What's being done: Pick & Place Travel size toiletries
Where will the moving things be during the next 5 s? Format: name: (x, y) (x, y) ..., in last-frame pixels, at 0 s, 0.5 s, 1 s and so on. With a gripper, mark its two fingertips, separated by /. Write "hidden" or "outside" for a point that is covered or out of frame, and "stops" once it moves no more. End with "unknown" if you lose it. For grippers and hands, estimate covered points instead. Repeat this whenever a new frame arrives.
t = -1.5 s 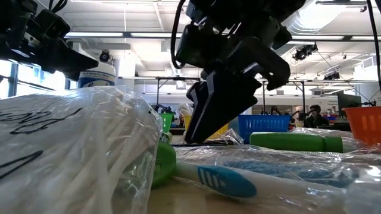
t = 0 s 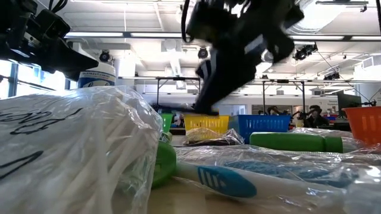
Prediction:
dark slim toothbrush: (185, 110) hidden hidden hidden hidden (252, 38) (188, 62) (149, 77) hidden hidden hidden
robot's left gripper: (95, 70)/(95, 70) (95, 71)/(95, 70) (95, 71)/(95, 71) (95, 71)/(95, 71) (96, 71)/(96, 71) (97, 69)/(97, 69) (97, 69)/(97, 69) (97, 66)/(97, 66) (98, 62)/(98, 62) stops
robot's right gripper: (198, 110)/(197, 110) (199, 17)/(198, 19) outside (283, 4)/(282, 5) (286, 32)/(285, 34) (262, 32)/(261, 33) (187, 59)/(187, 60) (154, 96)/(155, 97) (150, 106)/(152, 107) (148, 123)/(149, 124) (139, 117)/(148, 121)

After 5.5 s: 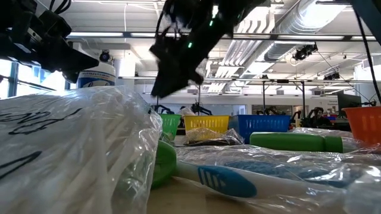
robot's left gripper: (98, 63)/(98, 63) (96, 68)/(96, 68) (96, 68)/(96, 68) (97, 68)/(97, 68) (96, 68)/(96, 68) (97, 60)/(97, 60) (97, 31)/(97, 31) (122, 29)/(122, 28) (132, 37)/(112, 23) (125, 66)/(95, 54) (110, 95)/(72, 84)
robot's right gripper: (153, 93)/(159, 94) outside outside (267, 16)/(267, 17) (272, 27)/(272, 27) (286, 18)/(286, 18) (280, 27)/(280, 27) (280, 27)/(280, 27) (280, 31)/(280, 31) stops

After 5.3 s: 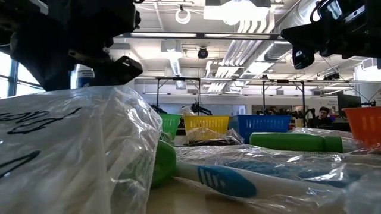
clear vanity pack bag: hidden hidden hidden (102, 77) (85, 1) (45, 15) (26, 28) hidden hidden hidden hidden
robot's left gripper: (103, 117)/(63, 111) (104, 126)/(71, 124) (87, 126)/(87, 126) (119, 55)/(119, 55) outside outside (48, 1)/(48, 1) outside outside outside outside

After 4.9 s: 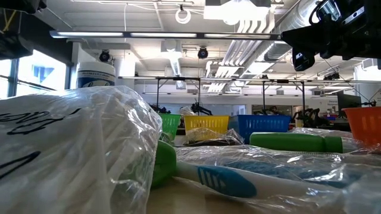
robot's left gripper: outside outside outside (26, 11)/outside (93, 3)/(92, 2) (96, 42)/(96, 42) (93, 79)/(93, 79) (97, 69)/(97, 69) stops
robot's right gripper: (281, 35)/(281, 35) (281, 35)/(281, 35) (281, 35)/(281, 35) (281, 35)/(281, 35) (281, 35)/(281, 35) (281, 36)/(281, 36) (276, 42)/(276, 42) (259, 29)/(259, 29) (212, 66)/(212, 66) (196, 103)/(195, 106) (197, 122)/(199, 121)

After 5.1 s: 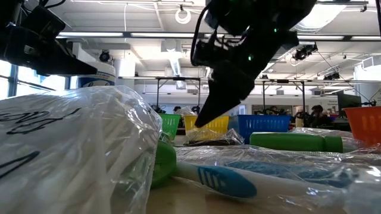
clear bag with dark items: (212, 139) (207, 139) (206, 128) (203, 87) hidden hidden hidden hidden hidden hidden hidden
robot's right gripper: (198, 128)/(199, 126) (194, 140)/(196, 138) (191, 135)/(191, 135) (195, 48)/(195, 48) outside outside outside (366, 52)/(366, 52) outside outside outside

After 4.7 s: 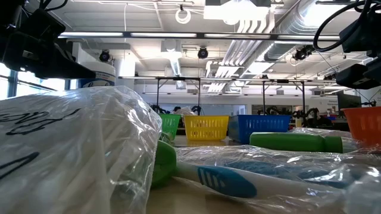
robot's right gripper: outside outside outside outside outside (351, 17)/(351, 17) (343, 34)/(343, 34) (332, 35)/(332, 35) (300, 35)/(300, 35) (267, 60)/(266, 62) (275, 119)/(268, 124)

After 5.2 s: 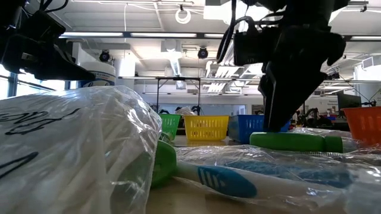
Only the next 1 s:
green travel bottle: (296, 143) (288, 142) (283, 141)
robot's right gripper: (275, 132)/(268, 134) (282, 159)/(274, 155) (261, 130)/(254, 132)

